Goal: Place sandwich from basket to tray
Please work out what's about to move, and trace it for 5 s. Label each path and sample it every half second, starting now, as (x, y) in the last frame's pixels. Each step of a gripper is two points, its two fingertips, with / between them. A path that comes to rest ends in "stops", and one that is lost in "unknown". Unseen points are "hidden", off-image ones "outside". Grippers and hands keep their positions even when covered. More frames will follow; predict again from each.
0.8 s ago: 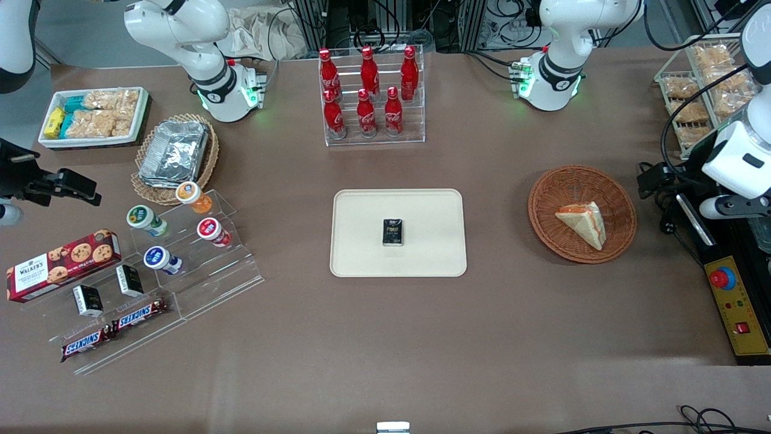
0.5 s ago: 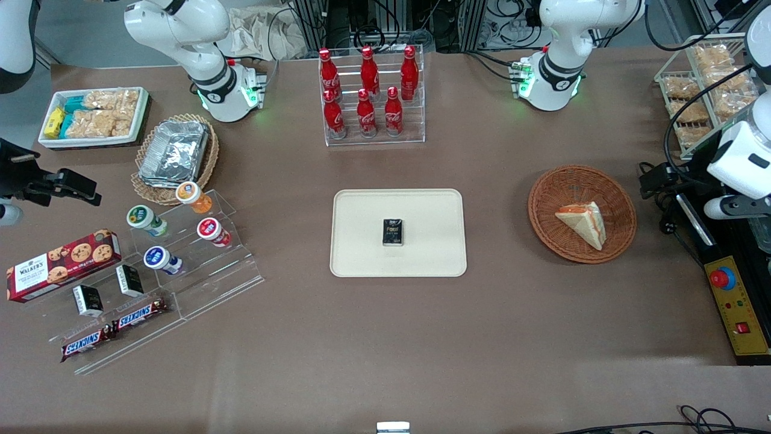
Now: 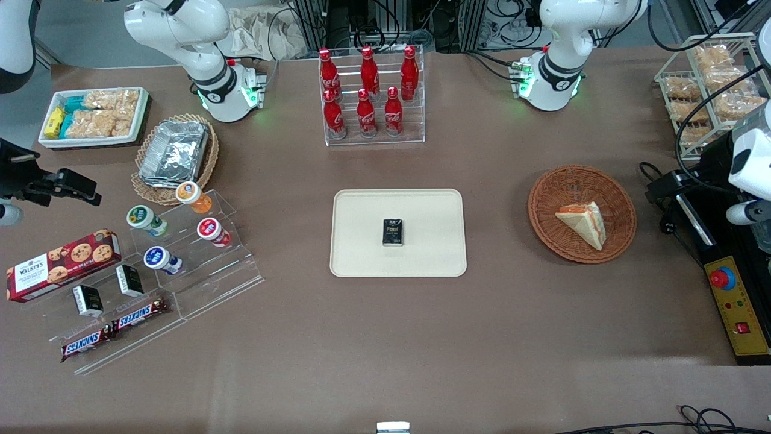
wrapped triangular sandwich: (584, 223) (584, 223) (584, 223) (584, 223) (584, 223) (584, 223) (584, 223) (587, 223) (599, 220) (602, 214) (568, 205)
gripper: (650, 199)/(694, 187) (630, 211)/(662, 189) (607, 216)/(632, 193) (597, 225)/(617, 200) (584, 230)/(602, 207) (580, 227)/(597, 203) (579, 222)/(587, 211) (580, 223)/(587, 215) (594, 213)/(600, 208) (598, 207)/(606, 203) (568, 189)/(579, 187)

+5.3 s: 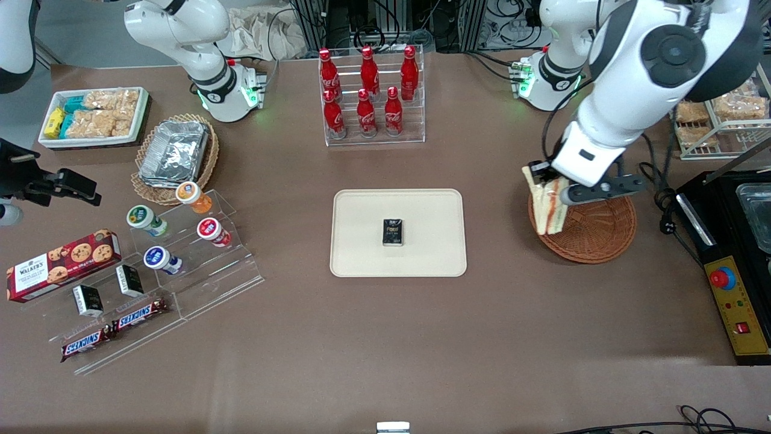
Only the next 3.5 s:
wrapped triangular sandwich: (547, 200) (503, 217) (459, 237) (445, 239) stops
gripper: (543, 186)/(554, 183) (496, 202)/(507, 201) (455, 224)/(465, 224) (444, 229)/(452, 229) (441, 227)/(449, 227) (434, 230)/(462, 229) (468, 233)/(507, 223) (565, 185)/(613, 182)

